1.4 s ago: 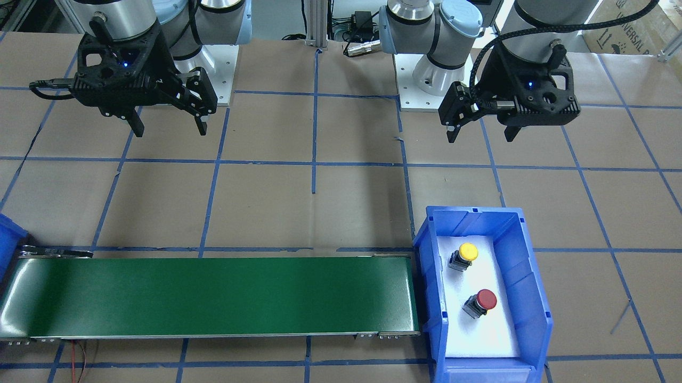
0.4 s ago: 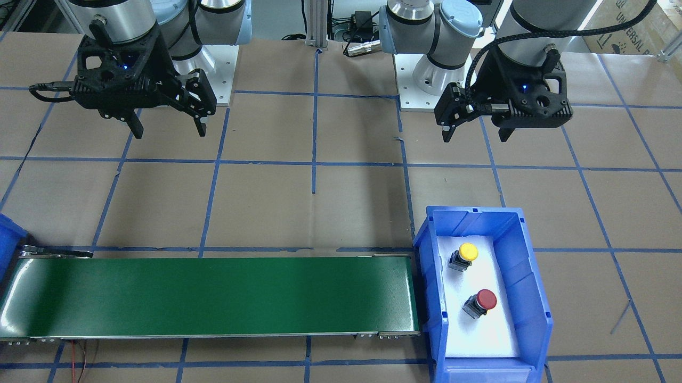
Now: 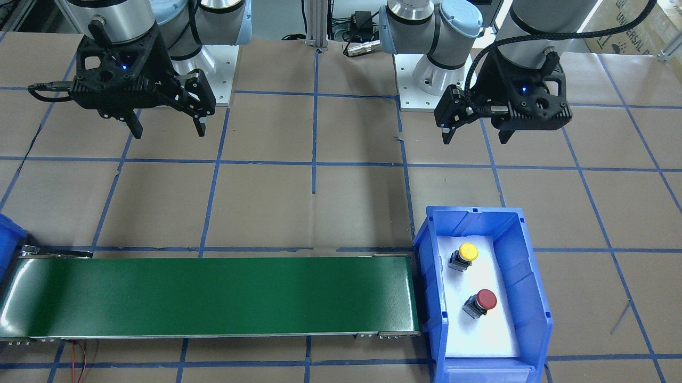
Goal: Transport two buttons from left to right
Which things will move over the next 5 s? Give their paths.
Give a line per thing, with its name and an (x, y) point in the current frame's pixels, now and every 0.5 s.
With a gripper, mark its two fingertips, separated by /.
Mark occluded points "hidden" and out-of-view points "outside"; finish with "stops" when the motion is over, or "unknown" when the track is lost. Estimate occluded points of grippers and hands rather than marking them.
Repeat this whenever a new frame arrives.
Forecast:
yellow push button: (464, 256) (464, 256) (464, 256) (464, 256) (464, 256) (467, 256) (473, 256) (456, 266) (437, 276) (418, 285) (403, 287)
robot's left gripper: (501, 158)/(450, 158) (517, 230)/(472, 230) (511, 254)/(469, 255) (500, 254)/(460, 254) (489, 251)/(450, 251) (480, 250)/(451, 250) (484, 249)/(466, 249) (502, 239)/(483, 239) (473, 248)/(453, 250) (422, 277)/(403, 282) (398, 284)/(380, 289)

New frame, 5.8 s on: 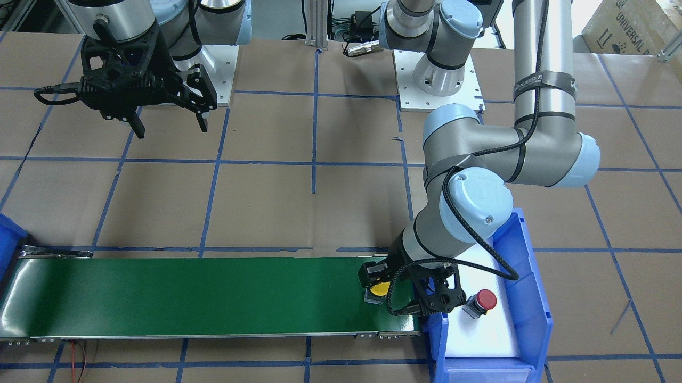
yellow push button: (378, 292) (370, 290) (362, 290) (355, 290) (347, 290) (340, 290) (332, 290) (325, 290) (319, 290) (312, 290) (304, 290)
robot's left gripper: (401, 275)/(369, 283) (431, 273)/(386, 282) (494, 290)/(448, 293) (510, 289)/(464, 279) (504, 290)/(461, 271) (504, 306)/(463, 281) (504, 317)/(466, 288) (500, 315)/(466, 287) (505, 313)/(475, 290) (500, 313)/(474, 293) (499, 307)/(474, 290)
robot's right gripper: (203, 128)/(146, 134) (197, 124)/(139, 130) (184, 121)/(125, 126) (178, 121)/(119, 126) (180, 119)/(122, 124) (178, 117)/(119, 122) (178, 116)/(119, 121) stops

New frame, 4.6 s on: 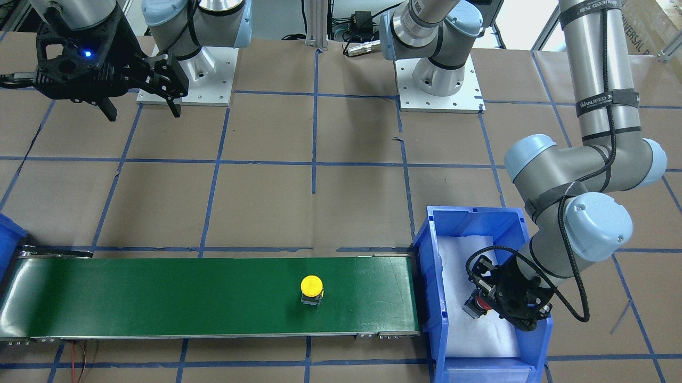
yellow push button: (311, 290) (303, 290) (295, 290) (287, 290) (279, 290) (272, 291) (264, 291) (257, 291) (251, 292) (246, 292) (238, 292)
red push button: (480, 303) (484, 302) (488, 301) (480, 289) (461, 269) (434, 273) (406, 281) (378, 289) (367, 290) (360, 290) (353, 289)
robot's left gripper: (500, 312)/(474, 293) (499, 306)/(474, 290) (497, 302)/(479, 291) (513, 284)/(492, 276) (484, 261)/(463, 260) (433, 258)/(412, 260) (396, 282)/(376, 285) (389, 282)/(368, 284) (408, 264)/(362, 270) (490, 208)/(442, 211) (510, 141)/(460, 141)

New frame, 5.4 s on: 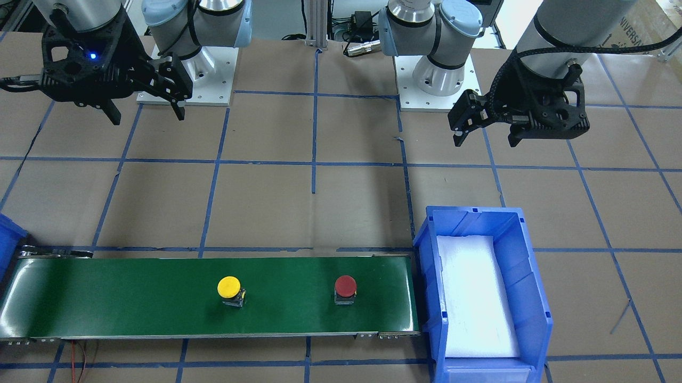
yellow push button: (230, 292) (225, 292) (218, 292) (211, 292) (204, 292) (196, 292) (189, 292) (182, 293) (175, 293) (167, 293) (160, 293)
red push button: (345, 289) (340, 289) (333, 290) (325, 290) (318, 290) (311, 290) (304, 290) (297, 290) (290, 290) (283, 290) (277, 290)
robot's right gripper: (181, 116)/(122, 120) (179, 118)/(121, 122) (160, 128)/(101, 131) (116, 194)/(54, 201) (97, 229)/(39, 253) (77, 253)/(28, 289) (72, 258)/(32, 301) stops

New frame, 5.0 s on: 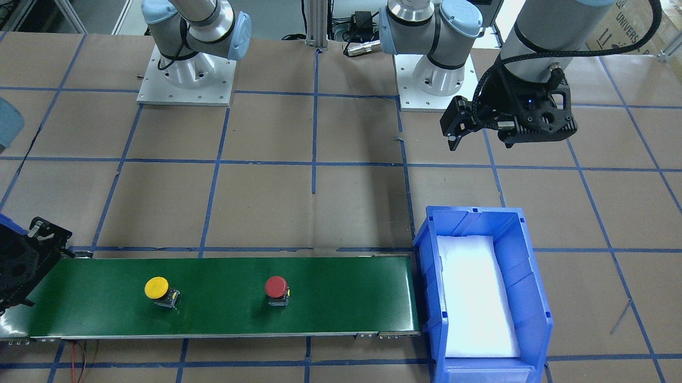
yellow push button: (161, 293) (154, 293) (148, 293) (142, 293) (134, 293) (127, 293) (119, 293) (112, 293) (105, 293) (100, 293) (94, 293)
red push button: (277, 290) (270, 290) (264, 291) (258, 291) (250, 292) (243, 292) (236, 292) (229, 292) (222, 292) (217, 292) (212, 292)
robot's right gripper: (71, 255)/(33, 299) (73, 254)/(35, 298) (76, 249)/(39, 292) (75, 245)/(37, 288) (76, 243)/(38, 285) (68, 232)/(32, 275) (54, 230)/(18, 275) (48, 237)/(17, 283) (46, 254)/(28, 301) (56, 259)/(40, 305) (60, 259)/(41, 305)

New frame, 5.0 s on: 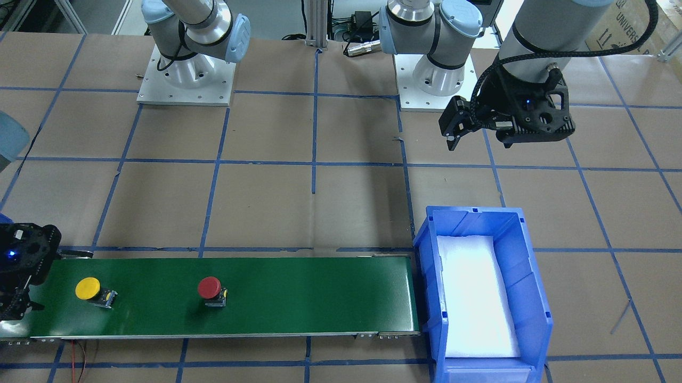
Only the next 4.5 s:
yellow push button: (95, 293) (86, 293) (78, 293) (69, 295) (62, 296) hidden hidden hidden hidden hidden
red push button: (212, 292) (204, 292) (195, 292) (187, 292) (179, 293) (172, 293) (165, 293) (158, 293) (151, 293) (144, 293)
robot's right gripper: (60, 259)/(41, 305) (67, 260)/(49, 306) (74, 262)/(58, 308) (78, 267)/(64, 309) (69, 284)/(62, 304) outside outside outside outside outside

